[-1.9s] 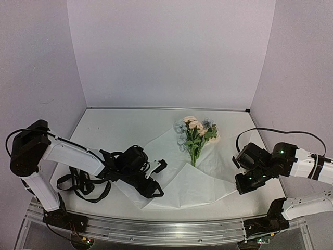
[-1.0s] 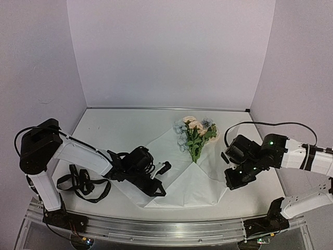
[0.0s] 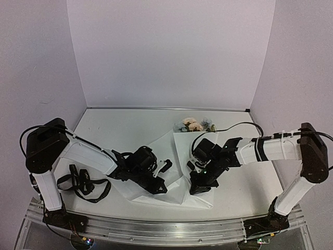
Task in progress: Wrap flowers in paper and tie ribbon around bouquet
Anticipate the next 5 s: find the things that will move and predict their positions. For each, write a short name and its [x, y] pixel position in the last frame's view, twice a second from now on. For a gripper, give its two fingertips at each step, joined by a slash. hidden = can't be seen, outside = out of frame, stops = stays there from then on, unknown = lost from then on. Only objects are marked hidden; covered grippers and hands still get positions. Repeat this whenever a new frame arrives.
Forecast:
left gripper: [167, 191]/[165, 193] [173, 169]/[171, 171] [178, 148]/[177, 150] [181, 144]/[179, 147] [182, 146]/[181, 148] [180, 147]/[179, 149] [176, 149]/[174, 151] [172, 150]/[171, 152] [175, 151]/[174, 153] [190, 163]/[189, 165] [189, 188]/[187, 190]
right gripper: [190, 193]/[191, 195] [189, 194]/[191, 196] [188, 196]/[190, 198] [188, 198]/[190, 200] [189, 200]/[190, 203] [190, 198]/[194, 200] [196, 197]/[200, 199] [201, 200]/[204, 202] [200, 201]/[203, 203] stops

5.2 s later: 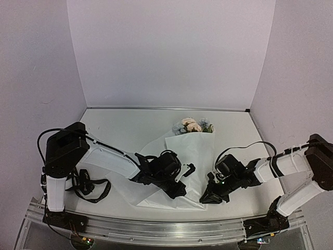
left gripper: [186, 193]/[185, 195] [186, 194]/[184, 196] [186, 194]/[184, 196] [186, 194]/[184, 196] [186, 194]/[184, 196] [184, 190]/[183, 192] [175, 189]/[174, 191] [165, 195]/[164, 197] [155, 200]/[154, 202] [137, 198]/[134, 202] [124, 194]/[121, 199]
right gripper: [199, 201]/[202, 203] [200, 191]/[202, 194] [201, 181]/[203, 184] [204, 164]/[206, 167] [211, 144]/[212, 146] [206, 147]/[207, 151] [190, 182]/[192, 185] [181, 194]/[184, 196] [175, 198]/[178, 200] [173, 197]/[175, 199] [172, 197]/[175, 199]

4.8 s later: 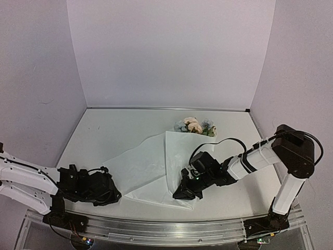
white wrapping paper: [164, 170] [164, 170] [164, 170] [165, 170] [171, 168] [177, 166] [183, 164] [185, 165] [187, 165] stops
left gripper: [122, 195]/[119, 200] [127, 193]/[124, 198] [130, 193]/[128, 198] [131, 194]/[131, 197] [147, 188]/[147, 191] [163, 183]/[163, 186] [178, 179]/[177, 181] [185, 184]/[184, 186] [192, 188]/[190, 190] [196, 188]/[194, 190] [198, 188]/[197, 191]
right gripper: [173, 197]/[175, 199] [172, 196]/[174, 198] [169, 195]/[171, 197] [168, 195]/[170, 197] [168, 195]/[171, 197] [169, 196]/[172, 198] [172, 195]/[175, 198] [188, 189]/[195, 193] [203, 183]/[215, 189] [201, 176]/[214, 183] [198, 169]/[206, 175]

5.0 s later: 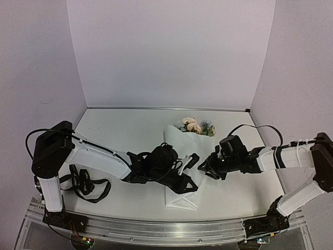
left gripper: [198, 188]/[197, 191] [198, 188]/[196, 190] [197, 184]/[195, 187] [196, 181]/[194, 183] [200, 182]/[198, 184] [200, 185]/[198, 187] [200, 182]/[199, 184] [194, 172]/[192, 175] [168, 171]/[167, 174] [168, 172]/[166, 174] [176, 170]/[174, 172]
right gripper: [198, 168]/[205, 174] [201, 169]/[204, 171] [204, 171]/[206, 173] [207, 173]/[208, 175] [209, 173]/[210, 174] [210, 174]/[215, 177] [208, 178]/[217, 180] [199, 186]/[207, 188] [196, 190]/[202, 191] [197, 189]/[198, 191] [206, 194]/[209, 196]

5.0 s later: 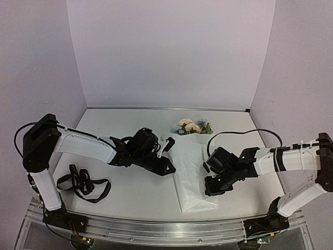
left gripper: [176, 170]/[174, 172] [180, 171]/[178, 174] [177, 166]/[175, 169] [176, 159]/[174, 162] [190, 185]/[188, 188] [192, 204]/[190, 206] [192, 207]/[190, 209] [193, 207]/[190, 209] [193, 205]/[190, 207] [185, 186]/[184, 188] [177, 165]/[175, 168]
right gripper: [206, 194]/[209, 196] [206, 194]/[209, 196] [206, 194]/[209, 196] [205, 193]/[208, 195] [208, 193]/[211, 195] [208, 195]/[211, 197] [207, 196]/[213, 198] [205, 199]/[210, 200] [203, 201]/[206, 203] stops

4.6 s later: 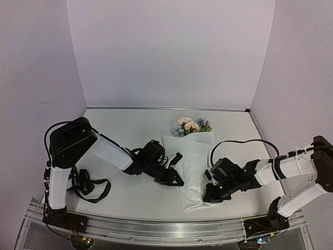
white wrapping paper: [193, 167] [193, 167] [193, 168] [194, 168] [195, 167] [192, 162] [188, 155] stops
peach and blue flower bunch: [193, 141] [193, 141] [193, 142] [193, 142] [193, 142] [192, 139] [190, 135] stops
left gripper: [184, 183]/[183, 186] [176, 162]/[174, 165] [168, 142]/[164, 145] [165, 142]/[160, 145] [165, 157]/[160, 160] [164, 161]/[158, 164] [160, 158]/[154, 161] [144, 156]/[141, 158] [116, 165]/[113, 168] [90, 187]/[83, 190] [86, 190]/[78, 193]
right gripper: [203, 201]/[206, 202] [204, 200]/[207, 201] [206, 199]/[209, 201] [209, 198]/[213, 199] [214, 195]/[221, 197] [211, 190]/[217, 192] [202, 182]/[209, 184] [200, 175]/[209, 179] [203, 174]/[215, 178] [205, 179]/[217, 181] [205, 179]/[216, 180]

